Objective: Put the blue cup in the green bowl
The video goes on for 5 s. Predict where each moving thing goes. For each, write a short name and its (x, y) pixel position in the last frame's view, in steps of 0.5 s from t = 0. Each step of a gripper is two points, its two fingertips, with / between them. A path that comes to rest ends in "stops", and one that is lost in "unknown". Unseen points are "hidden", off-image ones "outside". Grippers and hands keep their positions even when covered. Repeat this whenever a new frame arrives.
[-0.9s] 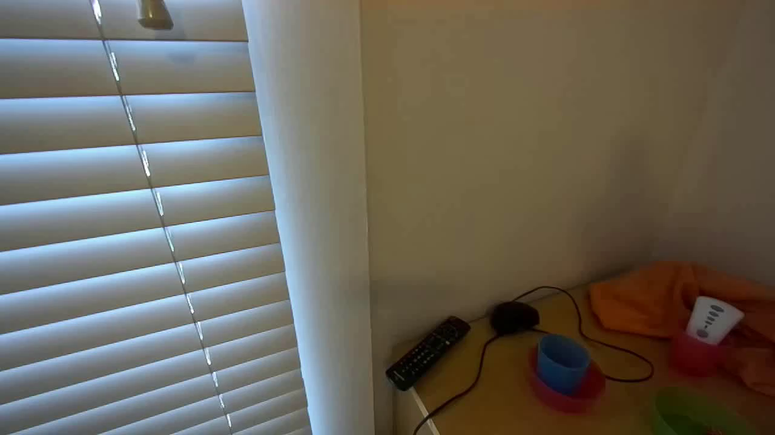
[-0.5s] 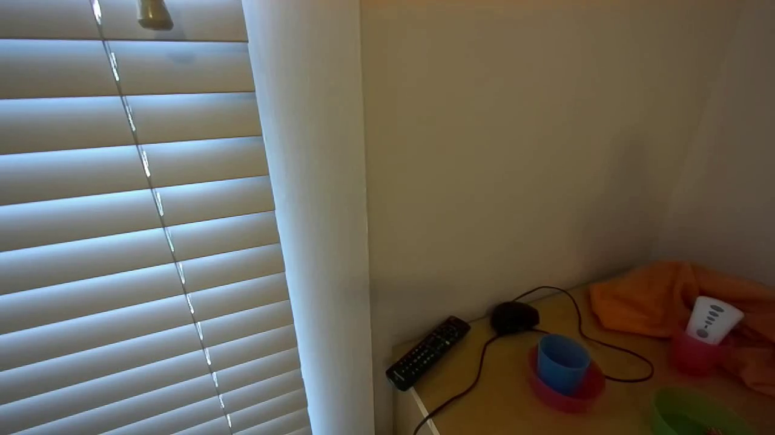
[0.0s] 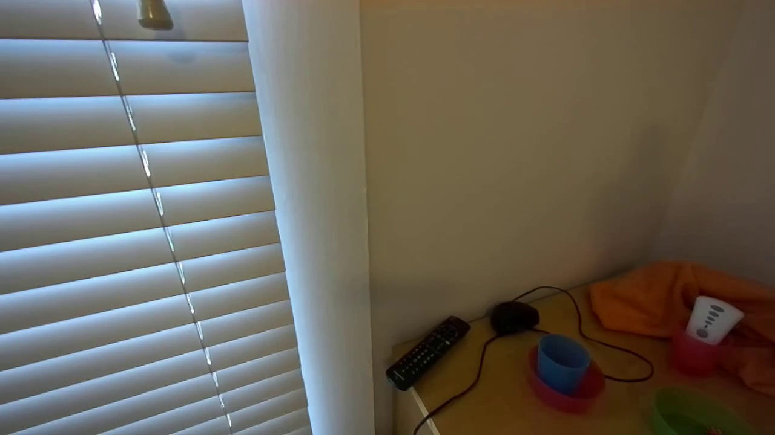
blue cup: (562, 364) (562, 364) (562, 364) (562, 364) (563, 366) (565, 370) (567, 374) (580, 352) (624, 348) (651, 365) (712, 371)
gripper: outside outside/(755, 275) (719, 304)/(685, 318) (649, 310)/(615, 322) (588, 325)/(558, 339) (575, 347)/(560, 355) (579, 368)/(577, 370) (594, 342)/(592, 344) (653, 347)/(650, 348) (671, 361)/(668, 362) (748, 379)/(744, 378)

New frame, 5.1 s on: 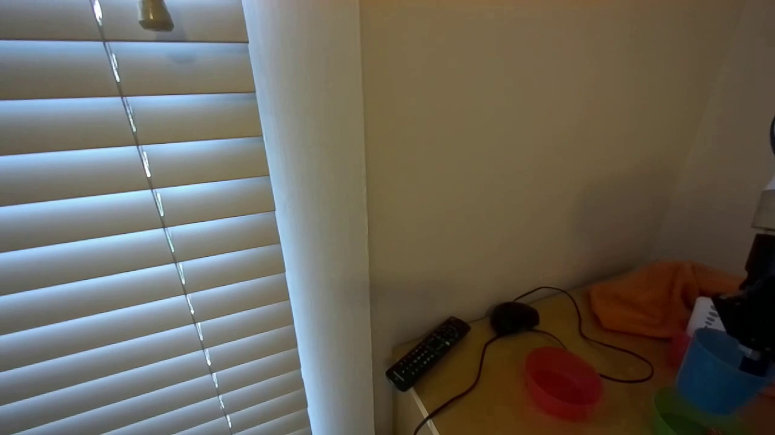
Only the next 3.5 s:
blue cup: (721, 372) (722, 379) (717, 393) (703, 398) (690, 404) (693, 406) (710, 414) (719, 422)
gripper: (757, 380)/(752, 379) (758, 390)/(753, 388) (754, 406)/(749, 404) (737, 409)/(732, 407) (721, 417)/(716, 415) (728, 421)/(723, 419) (751, 421)/(732, 416) outside/(720, 395)

